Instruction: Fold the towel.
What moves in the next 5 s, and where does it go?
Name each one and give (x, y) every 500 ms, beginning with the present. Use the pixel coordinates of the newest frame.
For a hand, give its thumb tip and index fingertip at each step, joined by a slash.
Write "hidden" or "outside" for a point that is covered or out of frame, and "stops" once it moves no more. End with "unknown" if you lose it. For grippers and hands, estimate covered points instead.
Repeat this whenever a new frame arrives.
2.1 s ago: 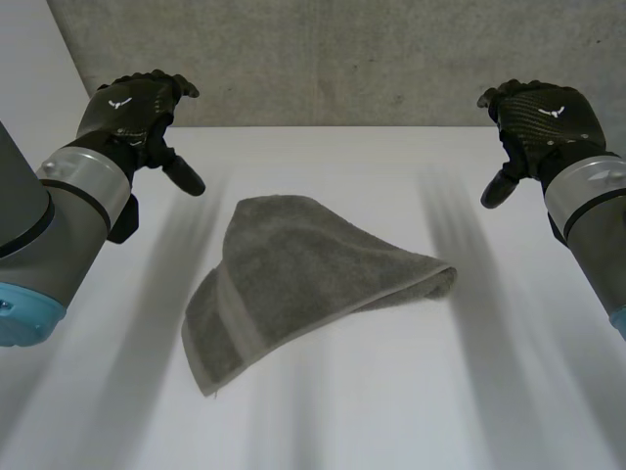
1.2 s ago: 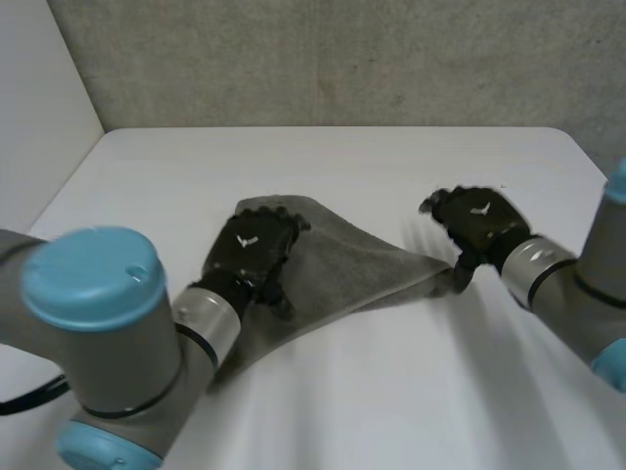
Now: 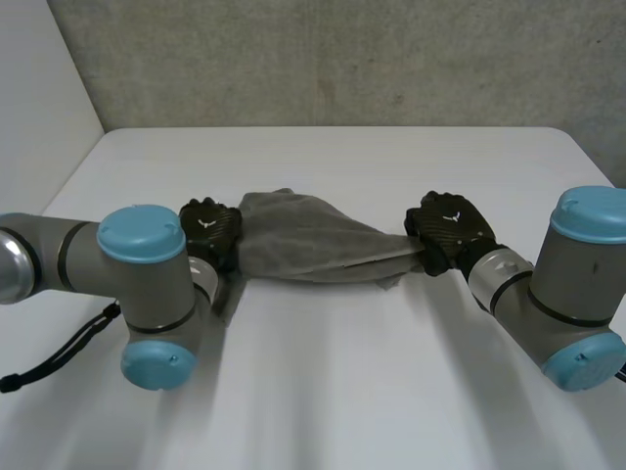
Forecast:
gray towel: (296, 251) (297, 251) (279, 284) (277, 284) (280, 280) (281, 274) (283, 273) (285, 274) (287, 275) (280, 277) (268, 279)
left hand: (231, 271)/(239, 225) (217, 233)/(229, 196) (220, 292)/(232, 245) (268, 362)/(284, 302) (266, 331)/(278, 284) (242, 302)/(254, 270) (236, 280)/(248, 247) (254, 277)/(266, 240) (271, 273)/(285, 233) (249, 273)/(261, 234) (207, 278)/(215, 246)
right hand: (428, 266)/(411, 233) (442, 253)/(420, 215) (418, 290)/(393, 255) (414, 295)/(389, 258) (413, 298)/(389, 262) (414, 291)/(390, 256) (410, 284)/(385, 247) (397, 288)/(372, 249) (384, 293)/(360, 252) (381, 302)/(355, 260) (376, 311)/(351, 271)

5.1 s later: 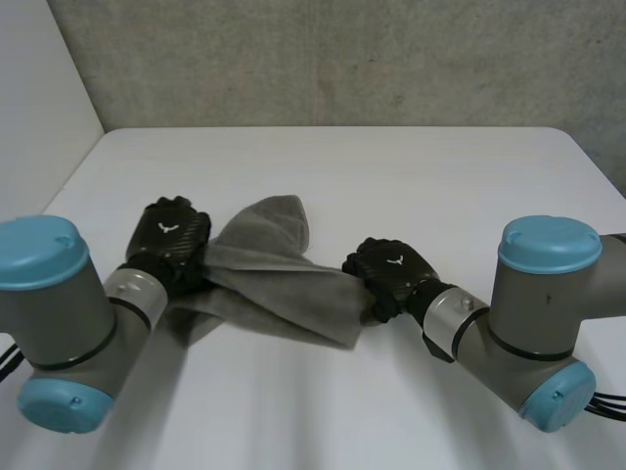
gray towel: (266, 280) (260, 275) (284, 206) (306, 158) (298, 241) (305, 233) (314, 231) (328, 232) (328, 254) (331, 273) (345, 267)
left hand: (199, 279)/(205, 249) (165, 269)/(177, 237) (171, 221)/(188, 187) (188, 201)/(210, 164) (209, 299)/(236, 261) (182, 289)/(209, 247) (168, 278)/(190, 239) (132, 237)/(149, 200) (112, 243)/(132, 207) (174, 242)/(190, 215) (200, 233)/(219, 201)
right hand: (376, 313)/(350, 273) (402, 284)/(376, 247) (424, 232)/(396, 193) (438, 209)/(408, 168) (433, 292)/(405, 250) (460, 284)/(437, 246) (479, 279)/(459, 242) (524, 255)/(505, 221) (551, 232)/(529, 200) (507, 238)/(485, 207) (500, 245)/(479, 213)

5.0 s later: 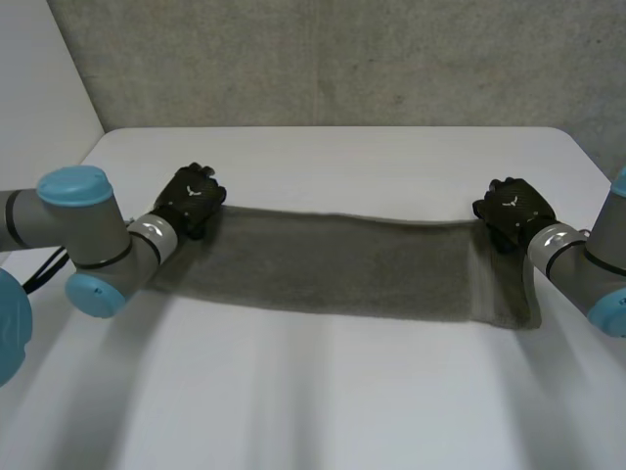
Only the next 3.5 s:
gray towel: (345, 267) (341, 268) (338, 268) (338, 269) (365, 275) (387, 281) (370, 287) (372, 288)
left hand: (200, 233)/(219, 201) (179, 259)/(204, 201) (164, 280)/(193, 202) (161, 278)/(190, 201) (158, 279)/(186, 199) (162, 272)/(189, 191) (201, 248)/(232, 165) (270, 262)/(302, 179)
right hand: (500, 245)/(479, 213) (508, 296)/(480, 250) (514, 334)/(484, 284) (526, 323)/(501, 290) (453, 269)/(424, 234) (375, 228)/(336, 182) (392, 285)/(337, 213) (488, 352)/(455, 278)

